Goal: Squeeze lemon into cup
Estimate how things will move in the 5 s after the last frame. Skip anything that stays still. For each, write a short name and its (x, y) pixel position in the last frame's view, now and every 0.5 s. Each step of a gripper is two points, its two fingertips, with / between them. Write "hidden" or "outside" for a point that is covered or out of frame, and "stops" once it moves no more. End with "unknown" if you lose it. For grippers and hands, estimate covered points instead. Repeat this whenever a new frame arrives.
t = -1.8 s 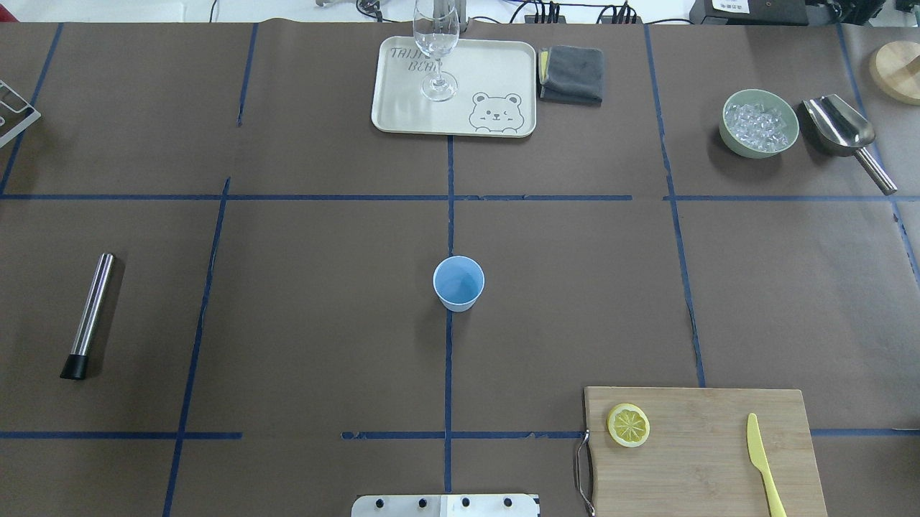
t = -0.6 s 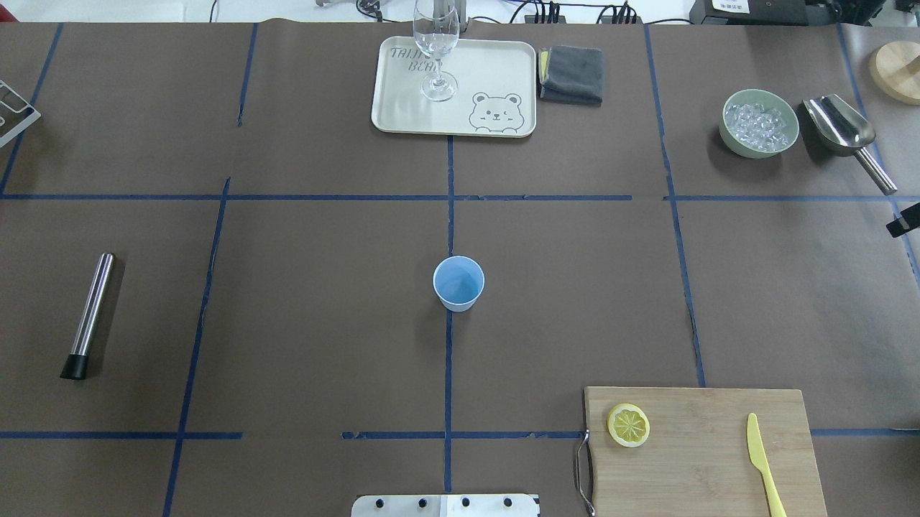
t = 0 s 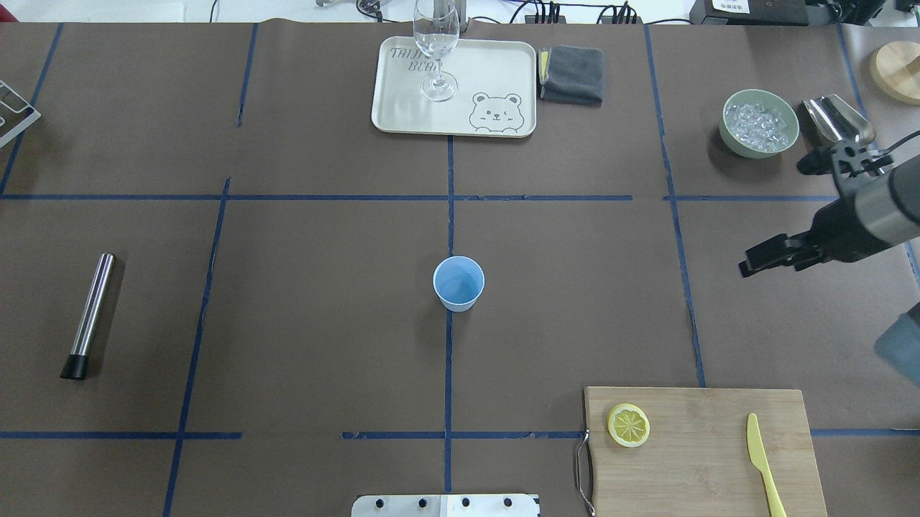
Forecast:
lemon slice: (628, 424) (628, 424) (628, 424) (628, 424) (628, 424) (628, 424) (628, 424) (627, 423) (625, 420) (623, 411) (577, 368)
robot's right gripper: (743, 273)/(791, 267) (625, 377)/(682, 377) (612, 425)/(670, 426) (601, 432)/(659, 436) (599, 431)/(656, 435) (603, 423)/(653, 427) (607, 416)/(647, 419) (607, 412)/(644, 415) (608, 405)/(642, 409) (606, 391)/(640, 396) (565, 357)/(600, 363)

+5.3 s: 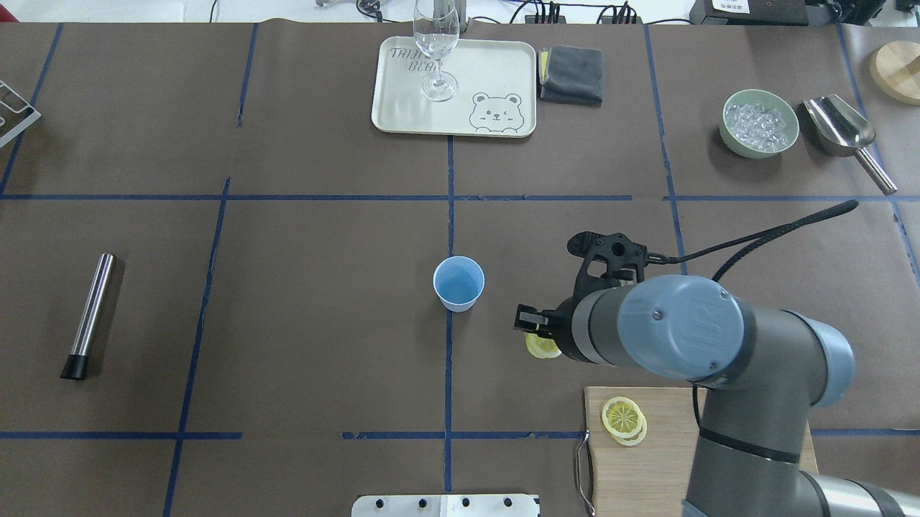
lemon slice: (545, 340) (479, 295) (457, 283) stops
steel muddler with black tip: (89, 317) (89, 317) (89, 317) (89, 317) (89, 317) (89, 317) (89, 317) (89, 317) (93, 307) (197, 296) (316, 264)
robot's left gripper: outside outside outside outside outside (32, 229)/(77, 234) (75, 264)/(121, 268) (84, 269)/(121, 272) (105, 259)/(120, 260) (187, 245)/(200, 249) (347, 216)/(360, 223)
robot's right gripper: (527, 325)/(563, 333) (459, 276)/(493, 287) (442, 267)/(476, 278) (445, 268)/(485, 280) (454, 265)/(509, 281) (550, 254)/(608, 266) (578, 254)/(636, 265) (580, 254)/(637, 265) (579, 255)/(637, 265) (591, 254)/(650, 265) (630, 234)/(690, 251)

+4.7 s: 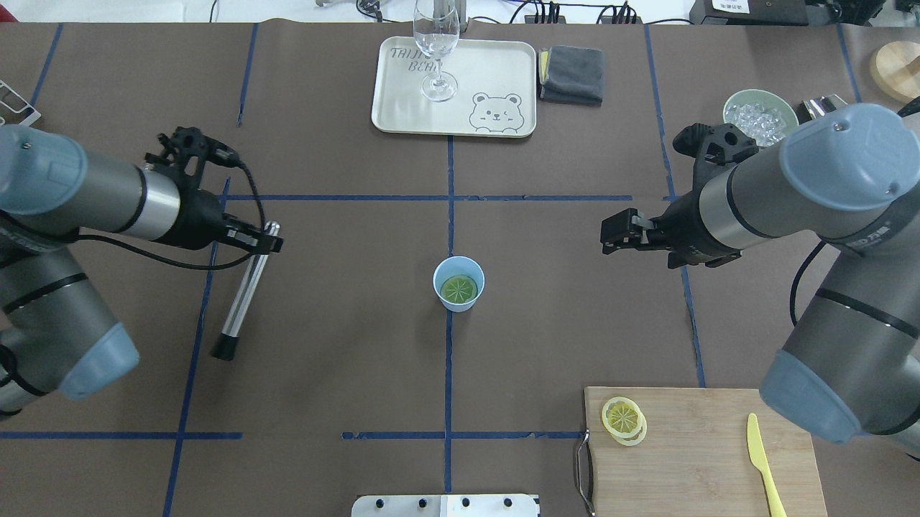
steel muddler with black tip: (247, 292) (374, 241) (434, 230) (438, 232) (444, 237) (450, 243) (452, 247) (452, 248) (444, 207) (427, 170) (333, 163)
robot's left gripper: (264, 237)/(277, 244) (391, 182)/(406, 191) (422, 174)/(439, 180) (419, 180)/(439, 185) (426, 182)/(446, 186) (437, 192)/(456, 196) (440, 203)/(458, 207) (441, 206)/(459, 210) (442, 185)/(463, 190) (399, 109)/(423, 114) (317, 108)/(338, 115)
robot's right gripper: (607, 248)/(667, 261) (644, 227)/(704, 246) (657, 222)/(717, 242) (659, 220)/(718, 241) (660, 221)/(719, 242) (658, 221)/(717, 242) (658, 221)/(717, 242) (658, 221)/(717, 242) (667, 219)/(725, 239) (748, 204)/(807, 215) (796, 198)/(855, 206)

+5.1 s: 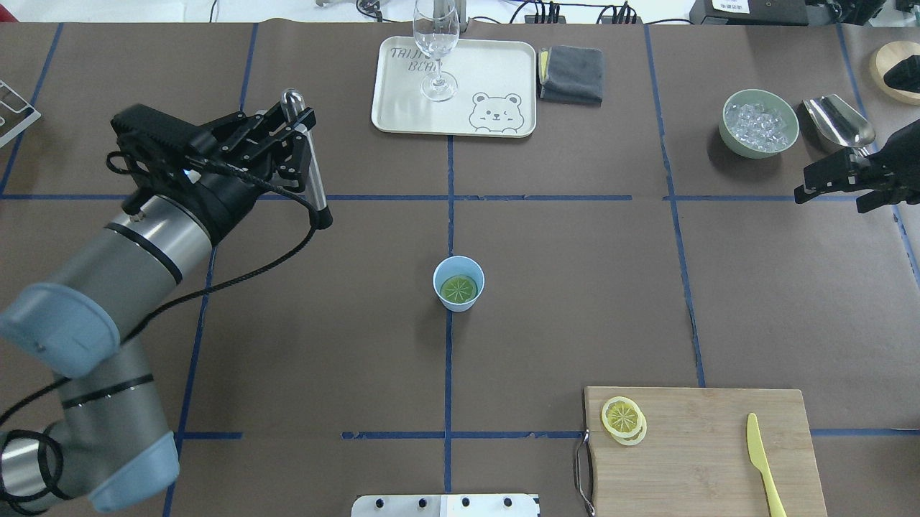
steel muddler with black tip: (308, 161) (203, 196) (108, 264) (72, 295) (73, 305) (82, 306) (85, 304) (85, 305) (90, 310) stops
robot's left gripper: (294, 104)/(314, 111) (207, 135)/(223, 141) (107, 213)/(125, 215) (79, 253)/(97, 255) (84, 263)/(101, 265) (90, 265)/(107, 267) (93, 265)/(109, 266) (94, 264)/(110, 266) (88, 260)/(120, 264) (82, 249)/(124, 254) outside
robot's right gripper: (798, 198)/(856, 206) (806, 194)/(864, 199) (816, 193)/(873, 196) (818, 195)/(875, 197) (816, 193)/(874, 196) (817, 193)/(874, 196) (816, 193)/(874, 196) (816, 192)/(874, 195) (816, 192)/(874, 195) (816, 190)/(873, 193) (843, 183)/(900, 187)

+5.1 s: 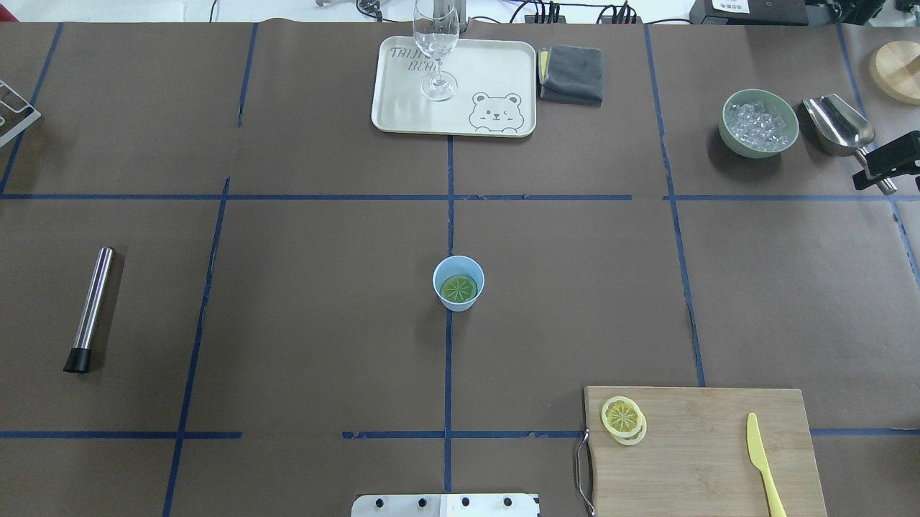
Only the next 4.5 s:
robot's right gripper: (860, 184)/(918, 186) outside outside outside outside outside outside outside outside outside

